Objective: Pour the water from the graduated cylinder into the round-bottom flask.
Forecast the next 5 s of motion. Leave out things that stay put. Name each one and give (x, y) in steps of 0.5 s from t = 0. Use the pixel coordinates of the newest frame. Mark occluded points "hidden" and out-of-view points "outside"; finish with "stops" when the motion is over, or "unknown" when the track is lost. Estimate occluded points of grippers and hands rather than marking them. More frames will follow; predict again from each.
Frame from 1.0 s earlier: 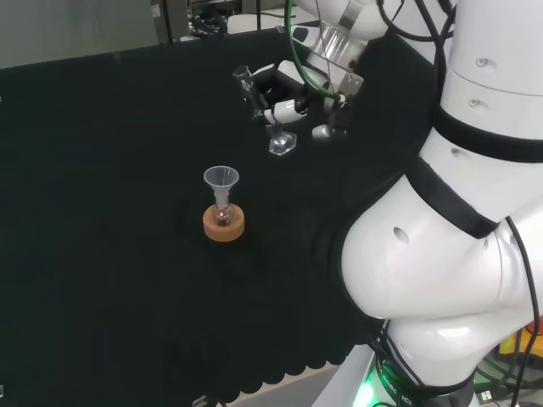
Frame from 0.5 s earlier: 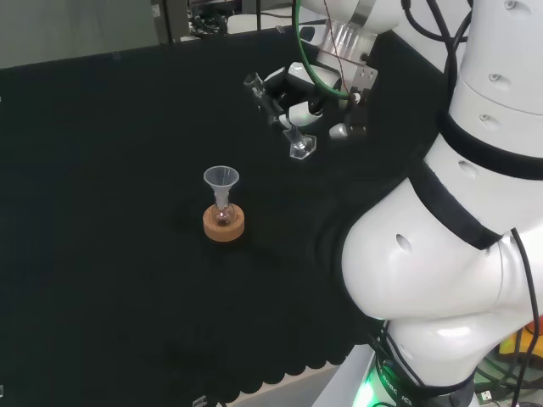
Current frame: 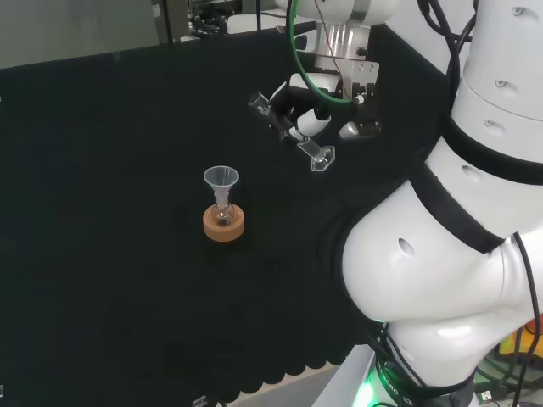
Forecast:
clear graduated cylinder: (290, 131) (294, 143) (290, 152) (287, 160) (282, 166) (280, 167) (277, 169) (274, 170) (280, 166) (282, 162) (276, 161)
robot's hand: (285, 136) (291, 150) (287, 160) (284, 167) (282, 174) (279, 176) (279, 176) (274, 177) (286, 174) (284, 173) (279, 169)

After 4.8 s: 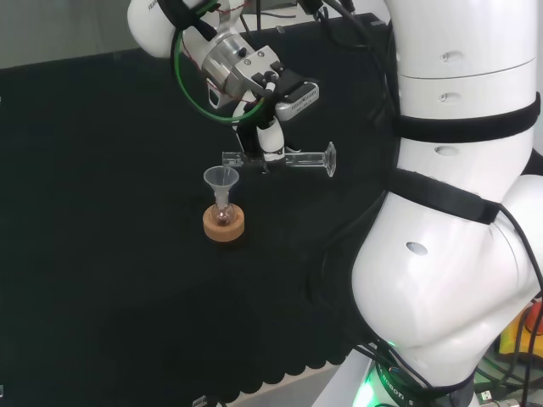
clear graduated cylinder: (278, 159) (273, 163) (278, 162) (284, 161) (286, 160) (282, 159) (276, 157) (275, 158) (273, 159) (269, 160) (263, 162)
robot's hand: (279, 167) (274, 170) (280, 170) (285, 169) (288, 167) (284, 167) (278, 165) (283, 167) (282, 166) (271, 167) (264, 170)

